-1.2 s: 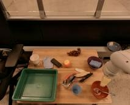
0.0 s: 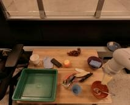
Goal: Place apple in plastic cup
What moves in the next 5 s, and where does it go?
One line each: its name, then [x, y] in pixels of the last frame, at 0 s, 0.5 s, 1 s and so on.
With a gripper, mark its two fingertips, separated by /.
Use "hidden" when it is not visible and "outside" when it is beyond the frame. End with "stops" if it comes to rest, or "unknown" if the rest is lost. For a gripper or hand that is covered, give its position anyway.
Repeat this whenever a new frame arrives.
robot's right gripper: [102, 83]/[102, 68] [94, 78]/[93, 63] [80, 77]/[79, 62] [81, 77]/[79, 62] [78, 76]/[76, 62] [72, 73]/[69, 60] [70, 72]/[68, 59] [68, 68]/[67, 57] [68, 68]/[67, 57] [67, 69]/[66, 57] [66, 69]/[65, 60]

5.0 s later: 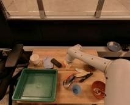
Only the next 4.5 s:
red-yellow apple: [67, 64] [68, 62] [70, 60] [72, 64] [73, 67] [73, 70] [74, 77] [76, 88] stops
robot's right gripper: [66, 69]/[65, 60] [67, 64]/[66, 62] [69, 62]/[69, 61] [72, 69]/[72, 68] [72, 69]/[72, 68] [72, 69]/[71, 69] [73, 79]/[72, 78] [75, 91]/[74, 88] [78, 95]/[74, 81] [77, 95]/[74, 79]

